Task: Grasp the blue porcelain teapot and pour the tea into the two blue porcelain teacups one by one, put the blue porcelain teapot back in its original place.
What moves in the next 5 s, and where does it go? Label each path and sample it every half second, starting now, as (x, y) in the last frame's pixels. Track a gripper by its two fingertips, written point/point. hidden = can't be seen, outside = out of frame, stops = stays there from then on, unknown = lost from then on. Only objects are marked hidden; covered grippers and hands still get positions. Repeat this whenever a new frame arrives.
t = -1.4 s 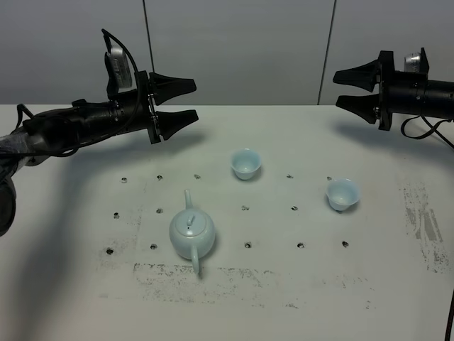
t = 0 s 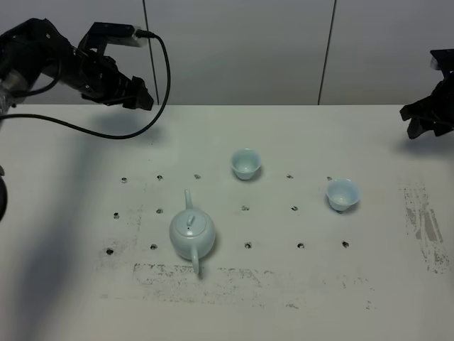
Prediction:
left gripper: (152, 104)/(148, 108) (127, 105)/(124, 113) (103, 106)/(99, 117) (78, 107)/(75, 122) (80, 108)/(76, 123) (86, 109)/(82, 124) (102, 117)/(95, 132) (122, 147)/(118, 163) (183, 177)/(196, 213) (203, 217)/(218, 248) (219, 245)/(235, 272)

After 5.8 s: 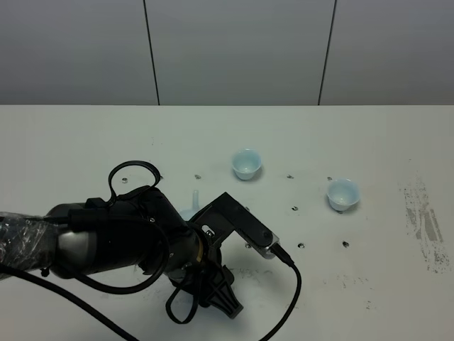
pale blue porcelain teapot: (190, 232) (187, 234) (186, 235) (184, 236) (183, 236) (183, 236) (184, 236) (185, 235) (188, 228) (222, 175) (272, 142)
left gripper: (199, 254)/(219, 277) (175, 252)/(191, 277) (159, 247)/(175, 270) (144, 243)/(158, 263) (139, 240)/(153, 260) (147, 241)/(161, 260) (154, 243)/(166, 259) (159, 247)/(165, 255) (161, 242)/(165, 246) (192, 186)/(196, 191) (242, 143)/(245, 149)

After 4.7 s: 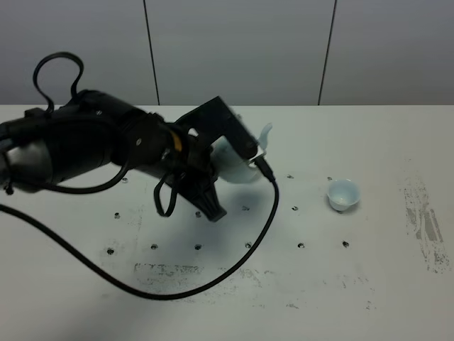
pale blue porcelain teapot: (236, 155) (293, 134) (311, 150) (299, 147) (292, 145) (304, 145) (314, 141) (318, 141) (324, 146) stops
left gripper: (206, 165)/(209, 170) (263, 131)/(265, 137) (281, 137)/(282, 143) (272, 131)/(272, 137) (267, 127)/(265, 133) (280, 125)/(277, 131) (291, 121)/(288, 126) (298, 121)/(294, 126) (307, 125)/(303, 129) (311, 124)/(307, 128) (315, 123)/(311, 126)

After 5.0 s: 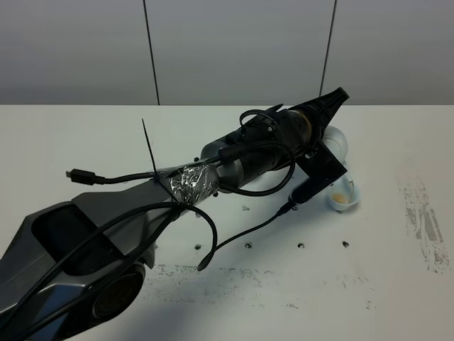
pale blue porcelain teapot: (327, 147) (325, 145) (323, 145) (322, 145) (323, 145) (324, 144) (320, 146) (314, 144) (309, 141) (308, 155) (307, 173)
left gripper: (315, 123)/(311, 126) (315, 121)/(310, 124) (314, 121)/(310, 124) (314, 121)/(310, 124) (315, 120)/(310, 124) (314, 119)/(309, 123) (308, 122)/(304, 126) (295, 127)/(292, 131) (280, 131)/(280, 137) (277, 153)/(279, 158) (277, 177)/(280, 183)

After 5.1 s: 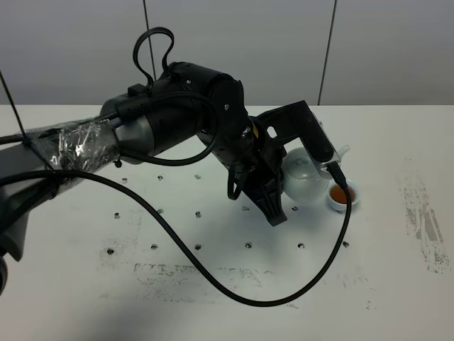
pale blue porcelain teapot: (307, 176) (336, 215) (340, 222) (323, 192) (272, 156) (197, 127) (201, 129) (205, 133) (209, 134) (210, 131) (211, 128)
left gripper: (277, 181)/(280, 187) (307, 225)/(311, 230) (313, 232)/(316, 237) (292, 200)/(295, 205) (240, 159)/(243, 164) (168, 122)/(170, 127) (173, 119)/(174, 124) (179, 119)/(178, 124) (185, 117)/(183, 122) (189, 112)/(186, 117) (193, 108)/(189, 113)

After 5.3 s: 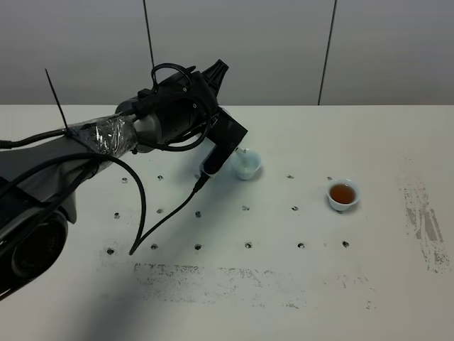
pale blue porcelain teapot: (212, 127) (216, 126) (216, 125) (221, 125) (223, 124) (221, 123) (217, 123) stops
left gripper: (195, 106)/(191, 110) (201, 104)/(197, 108) (203, 102)/(198, 106) (209, 101)/(204, 105) (212, 100)/(207, 104) (212, 99)/(207, 102) stops

